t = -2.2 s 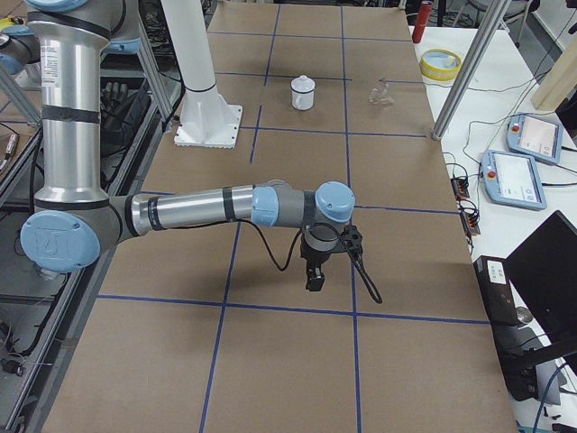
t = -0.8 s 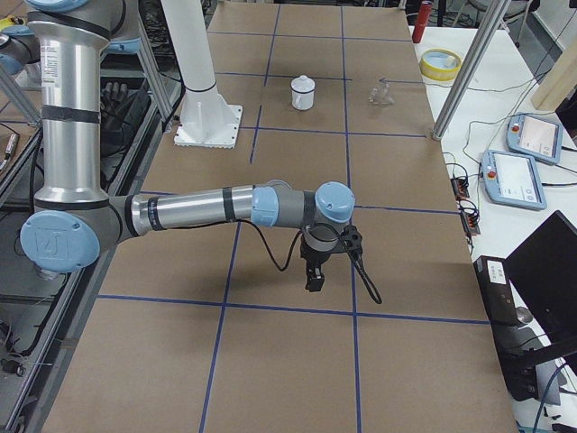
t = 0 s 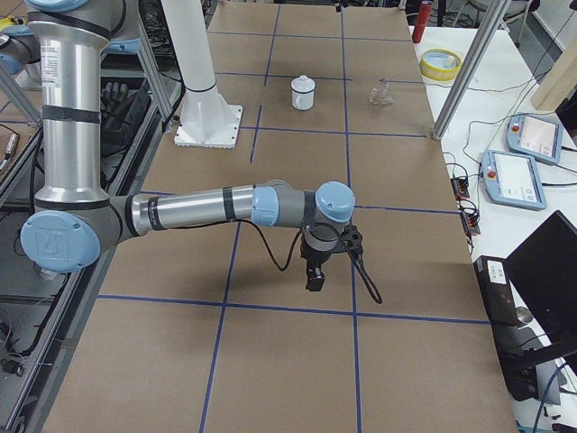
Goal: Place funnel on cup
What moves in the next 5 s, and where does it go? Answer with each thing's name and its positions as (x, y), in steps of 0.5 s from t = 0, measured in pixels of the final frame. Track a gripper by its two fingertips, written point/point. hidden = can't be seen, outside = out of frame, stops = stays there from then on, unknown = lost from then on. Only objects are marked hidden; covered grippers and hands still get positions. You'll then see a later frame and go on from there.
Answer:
white cup lid with knob: (303, 83) (303, 83) (303, 83) (303, 83) (303, 83) (303, 83) (303, 83) (301, 74) (300, 66) (298, 58) (297, 69)
robot's left gripper: (344, 12)/(337, 17) (326, 42)/(324, 47) (315, 61)/(315, 70) (307, 72)/(308, 82) (305, 77)/(305, 87) (304, 78)/(304, 86) (304, 80)/(304, 85) (304, 71)/(304, 74) (302, 44)/(300, 47) (300, 56)/(298, 59) (298, 74)/(296, 77)

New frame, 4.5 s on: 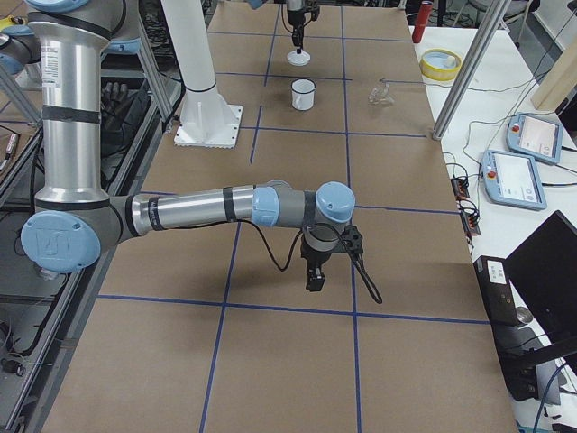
white cup lid with knob: (298, 58) (297, 69) (295, 79) stops
robot's left gripper: (300, 56)/(298, 59) (298, 74)/(296, 77) (297, 77)/(295, 80) (297, 76)/(295, 81) (302, 65)/(301, 73) (327, 60)/(336, 61) (357, 80)/(372, 72) (368, 93)/(383, 84) (377, 92)/(387, 85) (382, 92)/(389, 87) (390, 84)/(391, 84)

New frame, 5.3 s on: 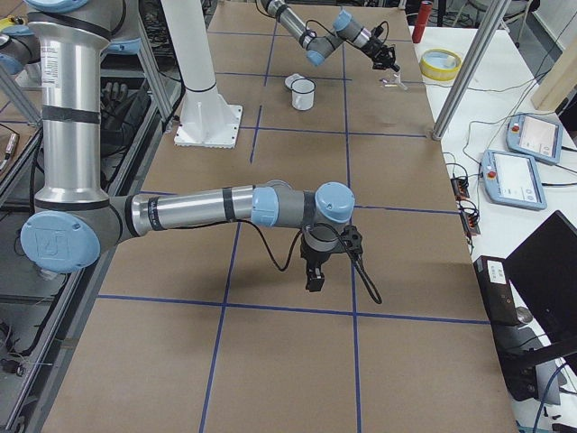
clear funnel: (393, 80) (372, 66) (350, 53) (327, 61) (307, 68) (306, 73) (304, 79) stops
robot's left gripper: (396, 74)/(397, 74) (384, 62)/(384, 61) (358, 50)/(358, 50) (329, 57)/(329, 57) (312, 75)/(312, 76) (305, 85)/(306, 86) (303, 91)/(303, 92) (303, 92)/(303, 93) (303, 92)/(303, 93) (302, 91)/(303, 94) (308, 78)/(308, 89)

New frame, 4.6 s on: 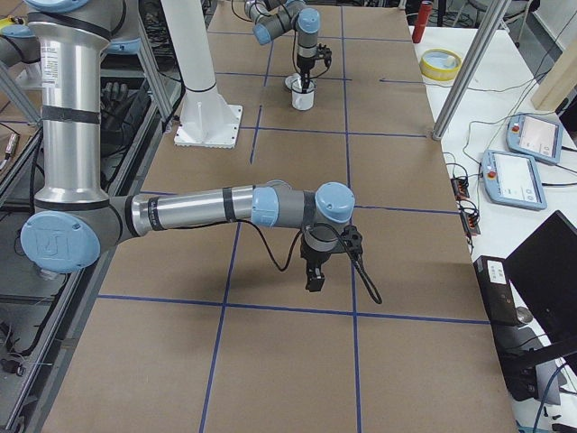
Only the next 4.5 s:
robot's left gripper: (302, 89)/(303, 95) (314, 71)/(313, 82) (329, 38)/(324, 46) (326, 4)/(321, 11) outside/(312, 4) stops

